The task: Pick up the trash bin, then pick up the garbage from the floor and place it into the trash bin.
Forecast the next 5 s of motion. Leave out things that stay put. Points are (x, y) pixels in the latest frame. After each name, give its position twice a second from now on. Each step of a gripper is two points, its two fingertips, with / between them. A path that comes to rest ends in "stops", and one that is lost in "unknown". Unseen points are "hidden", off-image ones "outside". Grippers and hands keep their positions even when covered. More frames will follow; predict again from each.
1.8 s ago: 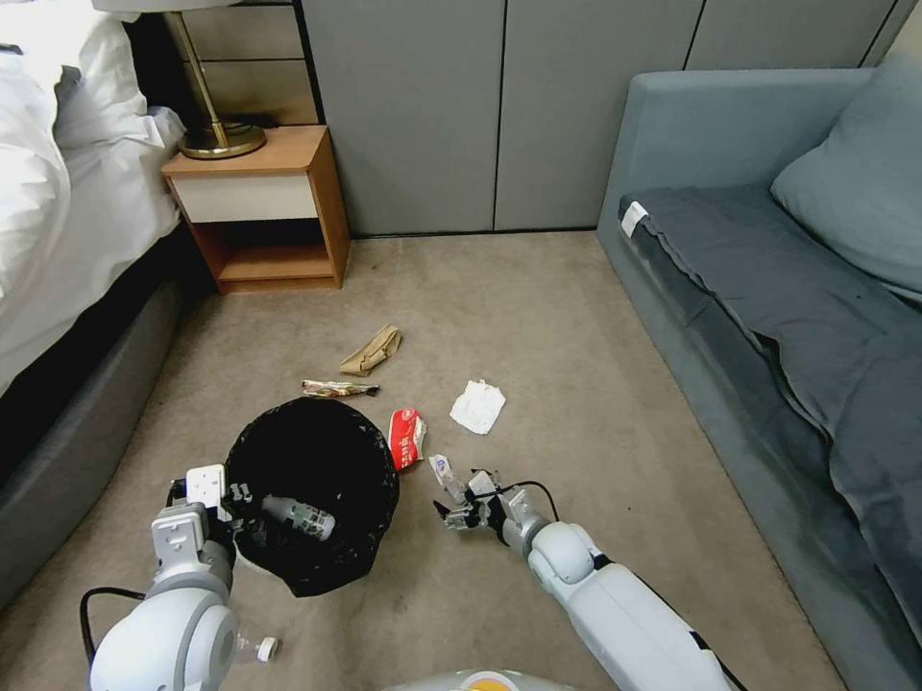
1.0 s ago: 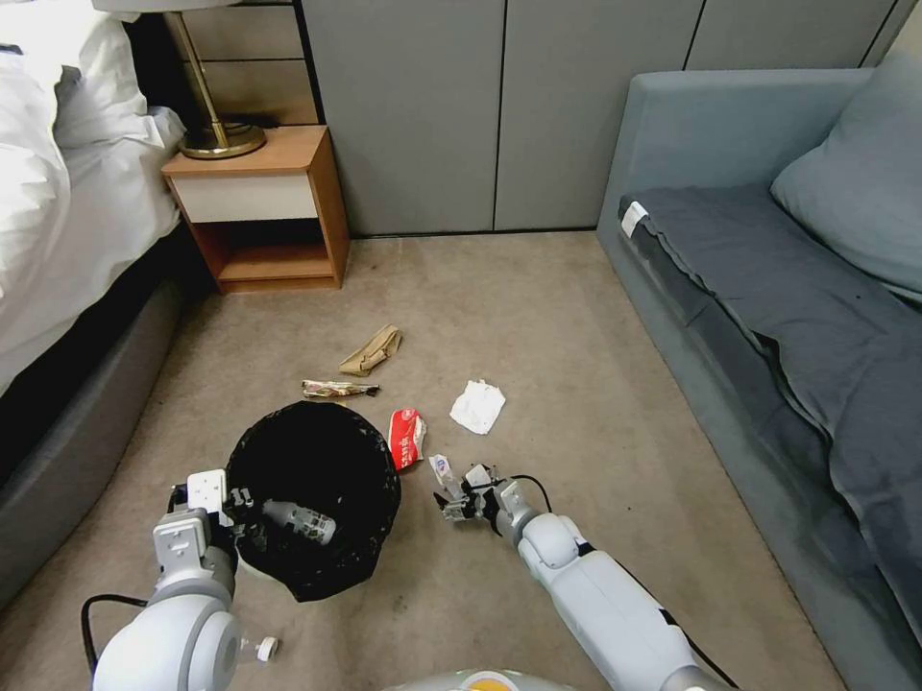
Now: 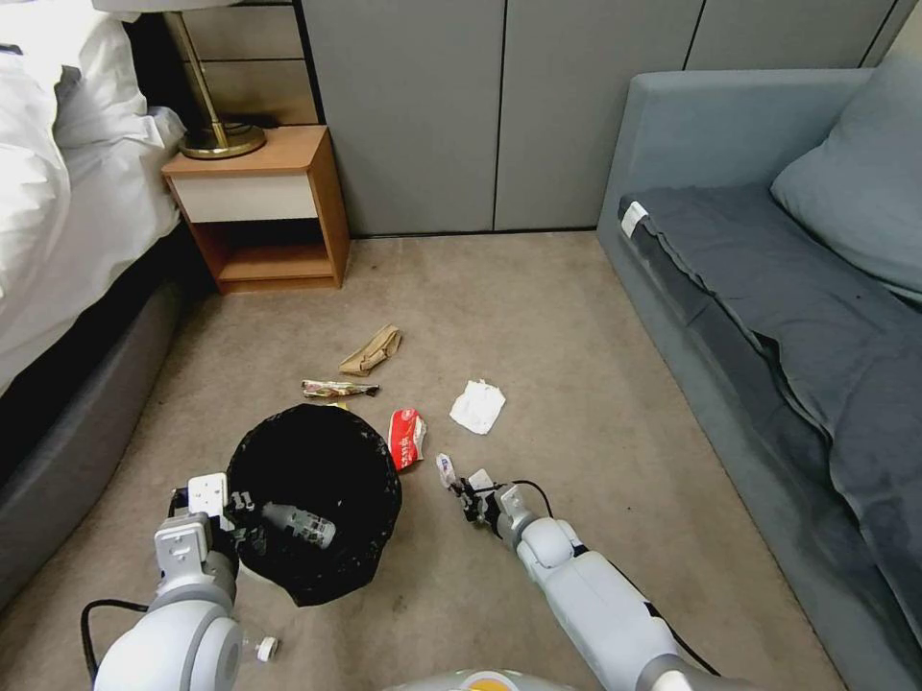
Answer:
small white wrapper: (451, 477) (454, 472) (452, 397) (380, 334) (333, 405) (330, 446) (329, 469) (328, 493) (327, 510) (325, 506) (324, 503)
crumpled white tissue: (478, 407) (478, 407) (478, 407) (478, 407) (478, 407) (478, 407) (478, 407) (478, 407) (478, 409) (478, 419) (477, 428)
red snack wrapper: (406, 441) (406, 441) (406, 441) (406, 441) (406, 441) (406, 441) (406, 441) (406, 441) (406, 443) (404, 455) (402, 467)
robot's right gripper: (460, 481)/(453, 485) (460, 480)/(460, 480) (458, 412)/(457, 412) (384, 356)/(384, 356) (344, 423)/(344, 423) (344, 457)/(341, 460) (358, 446)/(327, 487) (364, 425)/(316, 488) (451, 314)/(382, 354) (524, 385)/(460, 410) (531, 387)/(467, 412)

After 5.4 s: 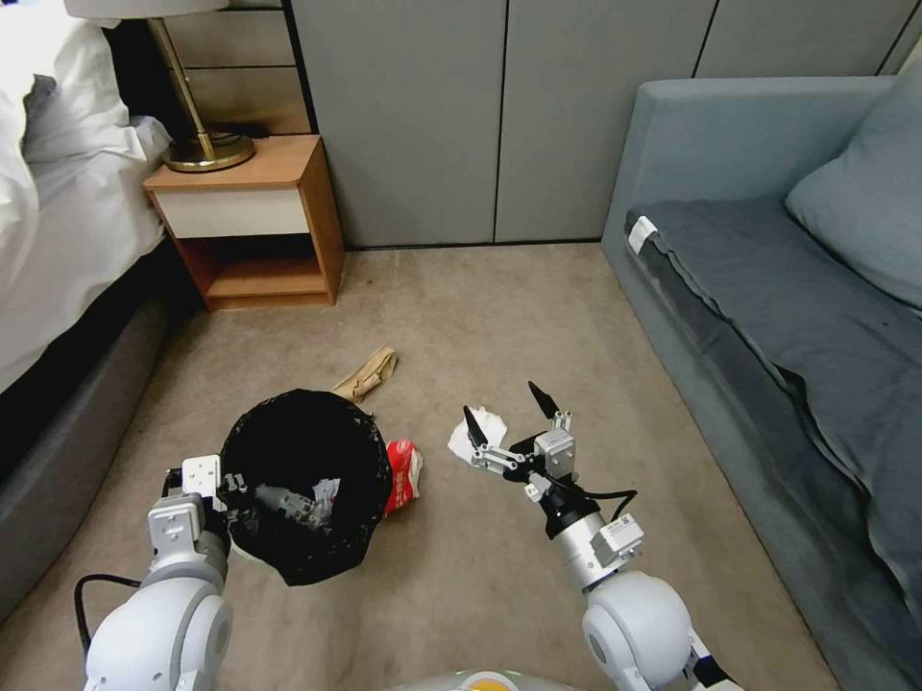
black-lined trash bin: (305, 485) (305, 485) (305, 486) (305, 488) (307, 496) (308, 500) (307, 503) (306, 505) (307, 502) (310, 500) (314, 500)
crumpled white tissue: (477, 436) (477, 471) (478, 477) (478, 475) (478, 475) (478, 475) (478, 475) (479, 472) (483, 471) (475, 449) (388, 366)
red snack wrapper: (401, 477) (396, 516) stops
robot's left gripper: (226, 460)/(227, 460) (225, 460)/(226, 459) (224, 460)/(225, 460) (225, 463)/(226, 463) (228, 471)/(229, 471) (229, 475)/(230, 474) (228, 476)/(230, 476) (228, 479)/(229, 479) (228, 478)/(229, 477) (230, 474)/(231, 474) (237, 473)/(238, 473)
robot's right gripper: (529, 386)/(467, 410) (525, 385)/(463, 411) (526, 384)/(466, 408) (520, 421)/(473, 436) (518, 458)/(476, 475) (511, 473)/(471, 493) (500, 465)/(462, 488) (490, 472)/(467, 486) (481, 476)/(479, 477) (477, 454)/(477, 454) (397, 372)/(397, 372)

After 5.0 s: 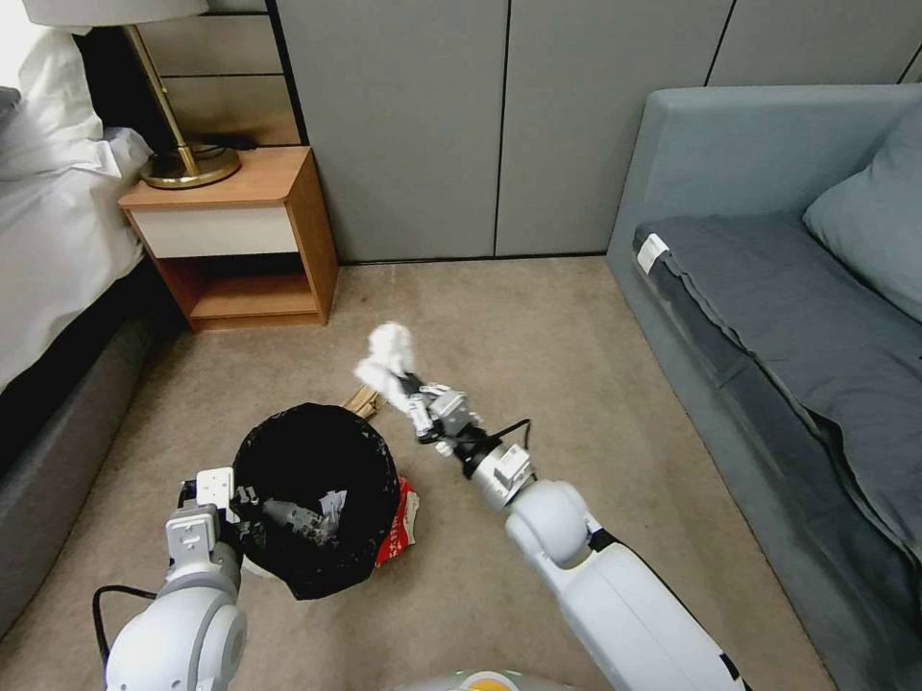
black-lined trash bin: (314, 500) (320, 502) (320, 495) (321, 494) (322, 493) (313, 492) (300, 488) stops
crumpled white tissue: (388, 366) (314, 423) (329, 459) (334, 482) (339, 505) (330, 514) (319, 509) stops
red snack wrapper: (395, 521) (395, 521) (395, 521) (395, 521) (395, 521) (395, 521) (395, 521) (395, 521) (402, 520) (439, 514) (475, 509)
yellow snack wrapper: hidden hidden hidden hidden hidden hidden (336, 520) (336, 520) (344, 517) (385, 504) (426, 492)
robot's left gripper: (237, 473)/(238, 473) (243, 474)/(244, 473) (242, 468)/(243, 468) (245, 466)/(246, 466) (247, 465)/(248, 465) (237, 467)/(238, 467) (219, 463)/(220, 462) stops
robot's right gripper: (397, 372)/(397, 372) (322, 430)/(322, 430) (334, 466)/(333, 468) (349, 454)/(323, 489) (358, 445)/(313, 508) (396, 336)/(332, 388) (534, 356)/(466, 381) (545, 390)/(480, 411) (547, 387)/(482, 409) stops

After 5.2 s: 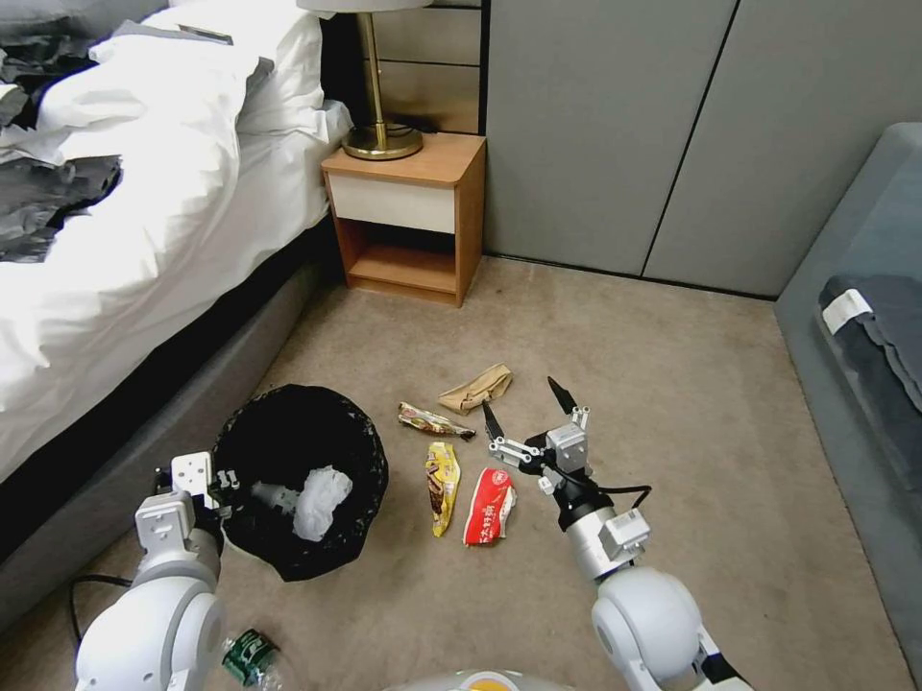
red snack wrapper: (490, 507) (488, 507) (488, 507) (488, 507) (488, 506) (490, 505) (496, 474) (452, 361) (350, 402) (320, 463) (303, 505)
robot's left gripper: (219, 456)/(220, 456) (219, 459)/(220, 459) (223, 462)/(224, 462) (227, 465)/(228, 465) (226, 465)/(227, 465) (228, 464)/(228, 464) (227, 462)/(228, 462) (230, 462)/(231, 462) (234, 464)/(235, 463) stops
robot's right gripper: (548, 381)/(485, 404) (535, 430)/(485, 449) (531, 470)/(486, 483) (522, 487)/(479, 501) (509, 497)/(482, 506) (497, 489)/(494, 490) (499, 457)/(499, 457) (441, 341)/(441, 342) (335, 405)/(334, 405) (338, 447)/(336, 450) (349, 442)/(323, 479)

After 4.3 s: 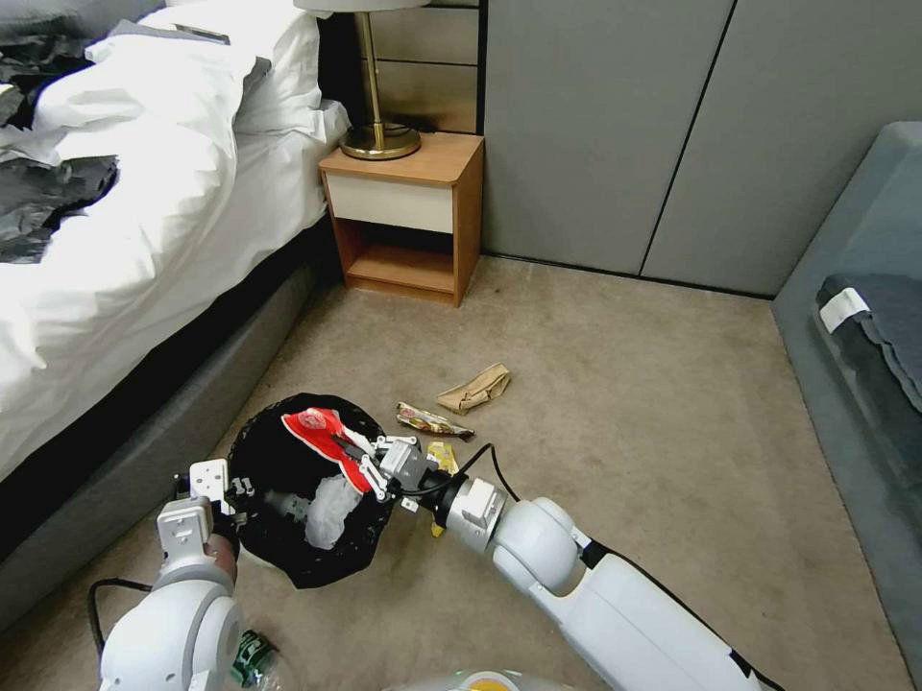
black-lined trash bin: (311, 489) (313, 489) (316, 488) (317, 490) (307, 492) (301, 489) (301, 488) (303, 494) (303, 504) stops
crumpled white tissue: (331, 511) (327, 511) (326, 510) (321, 512) (313, 513) (308, 510) (308, 508) (310, 514) (307, 524) stops
red snack wrapper: (327, 446) (310, 488) (301, 505) (299, 508) (290, 510) (285, 507) (285, 504) (287, 511) (285, 521) stops
robot's left gripper: (233, 464)/(235, 464) (237, 464)/(238, 464) (240, 463)/(241, 463) (240, 465)/(241, 465) (228, 467)/(229, 467) (223, 465)/(224, 465) (222, 463)/(223, 463) (224, 472)/(225, 472) (222, 481)/(223, 481) stops
robot's right gripper: (335, 437)/(334, 438) (346, 447)/(329, 471) (357, 434)/(316, 492) (364, 390)/(313, 452) (499, 366)/(435, 398) (519, 370)/(458, 395) (472, 416)/(421, 435) (466, 458)/(422, 476) (467, 470)/(425, 491) (451, 475)/(420, 491) (454, 480)/(446, 484)

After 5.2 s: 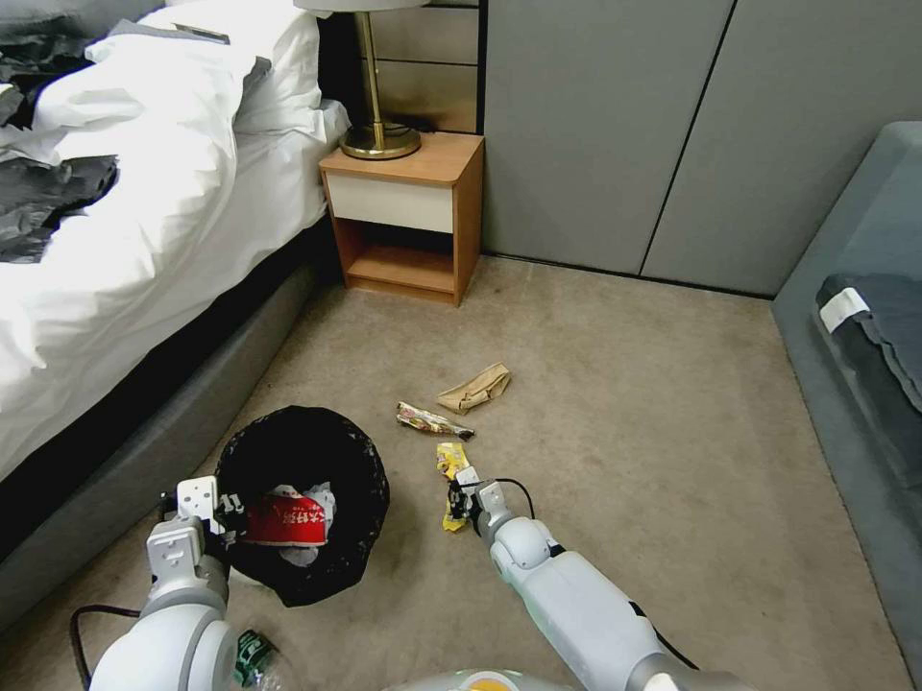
yellow snack wrapper: (455, 485) (435, 445) (362, 400) (317, 453) (332, 472) (325, 500) (318, 511) stops
robot's right gripper: (452, 483)/(452, 483) (449, 453)/(449, 453) (329, 387)/(329, 387) (308, 458)/(308, 459) (328, 445)/(304, 481) (339, 435)/(293, 503) (421, 325)/(351, 369) (531, 379)/(463, 401) (538, 372)/(471, 395) (540, 369)/(473, 391) (542, 364)/(474, 387)

